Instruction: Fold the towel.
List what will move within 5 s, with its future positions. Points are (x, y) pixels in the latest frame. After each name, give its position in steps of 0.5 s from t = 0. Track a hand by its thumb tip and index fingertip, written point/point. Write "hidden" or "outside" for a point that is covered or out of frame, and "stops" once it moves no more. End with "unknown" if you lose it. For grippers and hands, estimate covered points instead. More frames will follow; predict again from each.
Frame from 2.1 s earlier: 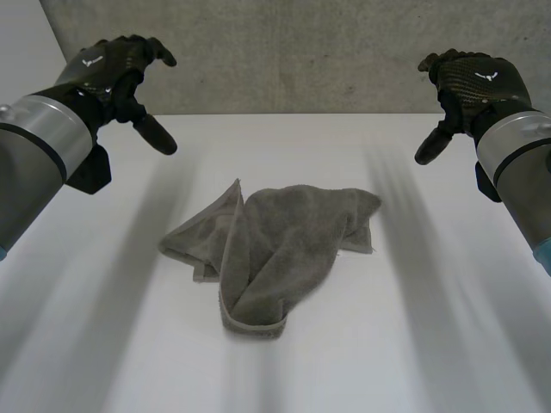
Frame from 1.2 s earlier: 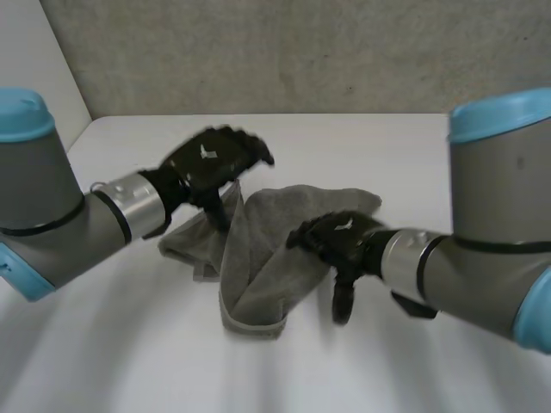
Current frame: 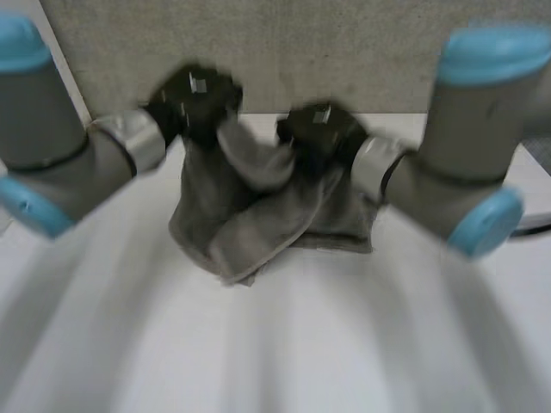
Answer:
gray towel: (265, 205) (274, 159) (308, 217) (306, 201) (280, 189) (320, 215) (301, 225) (298, 224) (296, 219) (303, 194) (310, 260)
left hand: (222, 139)/(236, 116) (195, 129)/(208, 95) (207, 231)/(219, 205) (209, 165)/(232, 142) (196, 148)/(222, 125) (207, 180)/(232, 158) (205, 181)/(228, 160) (199, 177)/(220, 157) (193, 167)/(211, 147) (183, 127)/(206, 107) (198, 186)/(215, 170)
right hand: (301, 165)/(282, 142) (300, 142)/(275, 108) (343, 295)/(296, 221) (308, 286)/(288, 209) (360, 200)/(345, 175) (349, 153)/(328, 135) (362, 213)/(331, 157) (342, 219)/(321, 181) (333, 209)/(317, 185) (362, 133)/(337, 110) (383, 241)/(349, 215)

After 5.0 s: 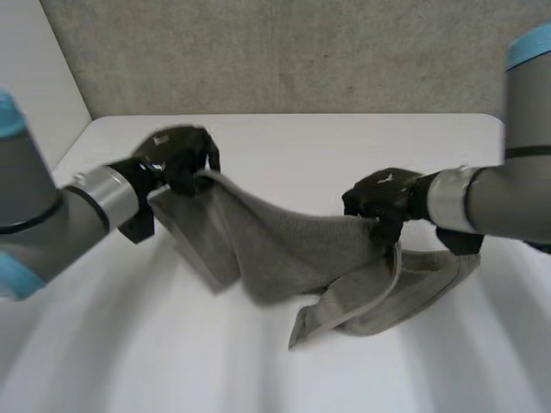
gray towel: (310, 260) (310, 22) (296, 82) (282, 142) (269, 202) (274, 201) (282, 213) (283, 188) (287, 163) (290, 130) (293, 105)
left hand: (198, 186)/(215, 170) outside outside outside (160, 194)/(174, 176) (151, 175)/(166, 154) (144, 174)/(159, 155) (123, 136)/(139, 117) (124, 108)/(141, 91) (143, 113)/(162, 97) (133, 109)/(150, 90)
right hand: (383, 241)/(349, 215) outside outside outside (361, 252)/(350, 229) (395, 221)/(381, 202) (401, 262)/(388, 239) (436, 202)/(420, 176) (459, 113)/(441, 85) (440, 83)/(423, 49) (443, 95)/(423, 63)

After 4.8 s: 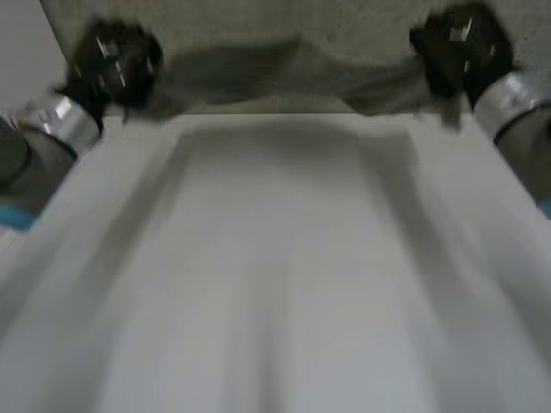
gray towel: (293, 79) (294, 144) (296, 191) (296, 214) (298, 232) (301, 233) (307, 234) (354, 228) (340, 234) (317, 232) (325, 232)
left hand: (136, 102)/(155, 84) (128, 121)/(143, 99) (132, 146)/(146, 117) (155, 179)/(171, 139) (171, 203)/(189, 154) (159, 203)/(180, 147) (152, 234)/(171, 179) (149, 247)/(167, 192) (151, 250)/(169, 195) (180, 242)/(203, 185) (212, 254)/(238, 195)
right hand: (437, 88)/(418, 52) (450, 105)/(430, 80) (454, 134)/(431, 109) (443, 177)/(416, 141) (437, 209)/(406, 158) (450, 204)/(419, 136) (459, 235)/(443, 199) (501, 197)/(493, 172) (288, 206)/(263, 172) (391, 241)/(350, 192) (414, 256)/(400, 227)

